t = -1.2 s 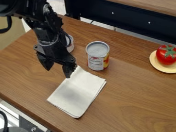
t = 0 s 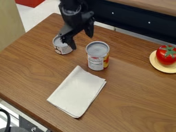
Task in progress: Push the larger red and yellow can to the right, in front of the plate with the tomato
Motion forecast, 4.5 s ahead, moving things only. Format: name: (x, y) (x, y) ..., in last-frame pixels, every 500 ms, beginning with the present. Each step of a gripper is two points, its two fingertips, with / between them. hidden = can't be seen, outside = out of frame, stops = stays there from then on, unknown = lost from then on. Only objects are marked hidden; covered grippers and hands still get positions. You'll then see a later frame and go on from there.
large red and yellow can: (98, 56) (98, 56) (100, 57) (107, 59) (113, 61) (132, 69) (152, 77) (159, 80) stops
black robot gripper: (75, 49)/(91, 37) (77, 48)/(88, 36) (82, 51)/(90, 37) (90, 58)/(98, 44) (98, 66)/(107, 51) (116, 74)/(124, 58) (134, 82)/(142, 65) (124, 77)/(136, 64) (97, 63)/(116, 57) (72, 61)/(93, 57)

